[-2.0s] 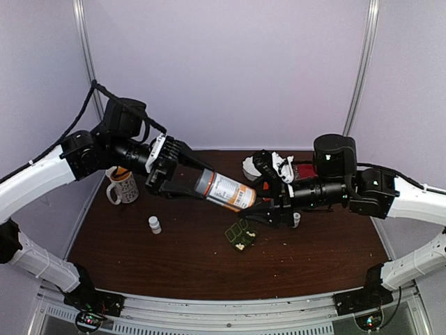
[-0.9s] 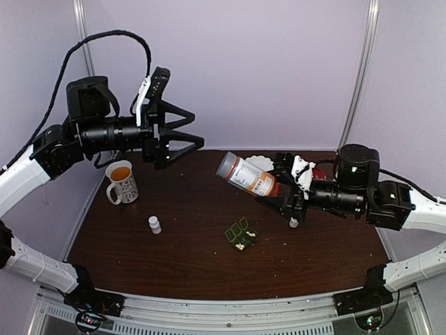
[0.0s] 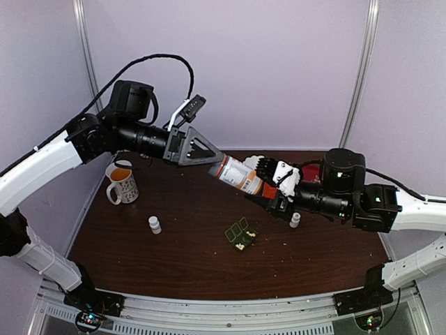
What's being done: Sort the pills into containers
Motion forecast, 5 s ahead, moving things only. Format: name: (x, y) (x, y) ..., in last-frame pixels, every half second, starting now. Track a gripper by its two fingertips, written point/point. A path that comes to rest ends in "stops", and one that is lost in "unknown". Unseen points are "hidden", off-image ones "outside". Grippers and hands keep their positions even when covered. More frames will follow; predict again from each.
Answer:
large pill bottle with gray cap: (236, 174) (235, 173) (233, 187) (231, 203) (237, 197) (241, 189) (228, 183) (211, 191) (191, 206) stops
robot's left gripper: (213, 161)/(222, 158) (215, 168)/(220, 167) (211, 187)/(213, 190) (212, 202)/(209, 214) (215, 186)/(216, 200) (219, 180)/(223, 193) (207, 176)/(213, 187) (196, 183)/(206, 192) (182, 196)/(189, 207) (178, 192)/(192, 213) (167, 172)/(187, 191)
robot's right gripper: (246, 195)/(254, 173) (244, 195)/(252, 173) (244, 209)/(248, 187) (245, 220)/(247, 198) (246, 220)/(251, 194) (241, 219)/(254, 185) (244, 210)/(263, 179) (252, 212)/(272, 181) (258, 212)/(279, 182) (258, 213)/(278, 182) (256, 202)/(278, 175)

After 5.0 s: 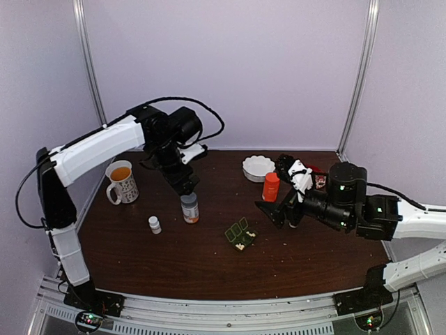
small white pill bottle: (155, 225) (155, 225) (155, 225) (155, 225) (164, 218) (197, 191) (220, 176) (227, 174) stops
white bottle cap: (153, 220) (153, 220) hidden hidden (162, 209) (189, 185) (210, 171) (216, 168) stops
robot's left gripper: (171, 174)/(190, 194) (133, 196)/(157, 209) (148, 215)/(164, 222) (149, 219)/(158, 222) (153, 218)/(160, 220) (188, 181)/(192, 181) (214, 168)/(215, 167) (215, 169)/(216, 168) stops
robot's right gripper: (256, 203)/(278, 176) (264, 211)/(286, 187) (259, 217)/(280, 195) (251, 215)/(273, 192) (245, 215)/(266, 192) (229, 216)/(245, 192) (232, 194)/(247, 173) (234, 190)/(244, 174) (230, 192)/(241, 174) (229, 189)/(237, 175) (229, 187)/(235, 175)

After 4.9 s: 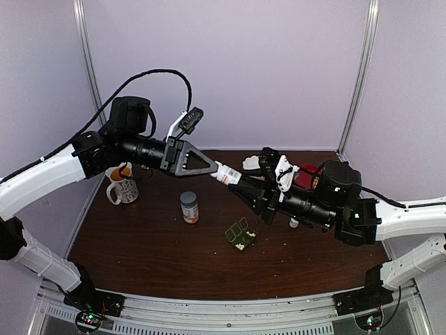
small white pill bottle: (227, 174) (220, 188) (224, 193) (226, 201) (214, 206) (207, 208) (204, 206) (215, 187) (219, 182) (222, 201) (211, 211)
white bottle cap: (217, 170) (209, 184) (214, 188) (214, 197) (202, 202) (196, 204) (193, 203) (203, 184) (207, 179) (210, 197) (199, 207)
robot's left gripper: (216, 171)/(217, 169) (214, 186)/(217, 175) (189, 135)/(191, 149) (191, 158)/(185, 207) (200, 184)/(190, 223) (199, 193)/(194, 216) (199, 199)/(195, 212) (210, 178)/(208, 186) (211, 181)/(211, 172) (173, 135)/(168, 160) (183, 178)/(174, 228)
robot's right gripper: (229, 186)/(235, 175) (227, 198)/(232, 185) (233, 197)/(238, 185) (233, 213)/(237, 203) (219, 216)/(223, 206) (215, 216)/(219, 206) (211, 217)/(214, 207) (222, 195)/(227, 180) (223, 192)/(229, 178) (229, 213)/(234, 198) (220, 221)/(223, 209)

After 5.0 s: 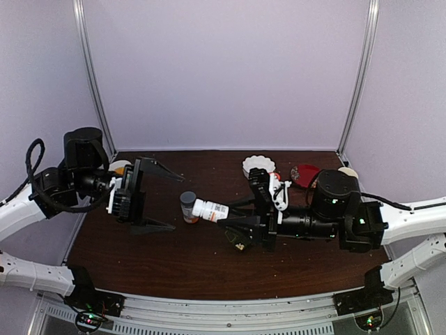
small white pill bottle: (210, 211) (205, 211) (203, 209) (204, 204) (216, 199) (237, 203) (256, 221) (261, 233) (261, 238) (259, 240) (256, 239)
white bottle cap: (198, 208) (192, 208) (190, 206) (192, 201) (201, 189) (201, 153) (217, 176) (225, 216) (218, 225) (215, 226) (215, 229)
robot's left gripper: (184, 180)/(174, 229) (188, 191)/(181, 223) (193, 197)/(188, 219) (193, 195)/(191, 206) (203, 183)/(200, 195) (203, 150)/(202, 158) (218, 177)/(221, 182) (224, 216)/(229, 219) (214, 225)/(220, 227) (211, 226)/(217, 228) (212, 229)/(218, 232)
robot's right gripper: (219, 221)/(222, 209) (213, 221)/(216, 209) (210, 220)/(213, 208) (211, 214)/(214, 202) (223, 208)/(227, 196) (244, 213)/(249, 200) (260, 232)/(265, 222) (263, 241)/(269, 233) (263, 246)/(269, 239) (261, 247)/(267, 241) (257, 246)/(263, 241)

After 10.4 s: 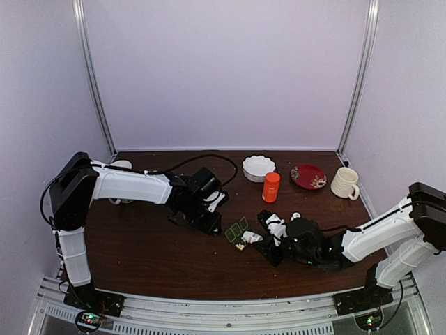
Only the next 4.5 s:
small white pill bottle: (253, 238) (269, 202) (285, 166) (307, 128) (295, 130) (254, 152) (239, 157) (236, 157) (236, 161) (236, 164)
white bottle cap: (215, 229) (214, 205) (212, 181) (207, 157) (208, 145) (213, 140) (217, 144) (220, 149) (221, 154) (221, 158)
robot's left gripper: (213, 230)/(219, 232) (212, 229)/(217, 232) (210, 200)/(216, 203) (206, 155)/(212, 157) (205, 145)/(210, 144) (215, 140)/(216, 137) (218, 145)/(219, 142) (222, 152)/(222, 149) (222, 166)/(223, 162) (224, 166)/(225, 164)
robot's right gripper: (254, 243)/(260, 238) (258, 239)/(265, 234) (275, 198)/(282, 191) (309, 138)/(315, 129) (307, 139)/(313, 129) (247, 173)/(254, 161) (243, 169)/(249, 156) (239, 170)/(245, 156) (242, 180)/(247, 164) (240, 179)/(245, 164)

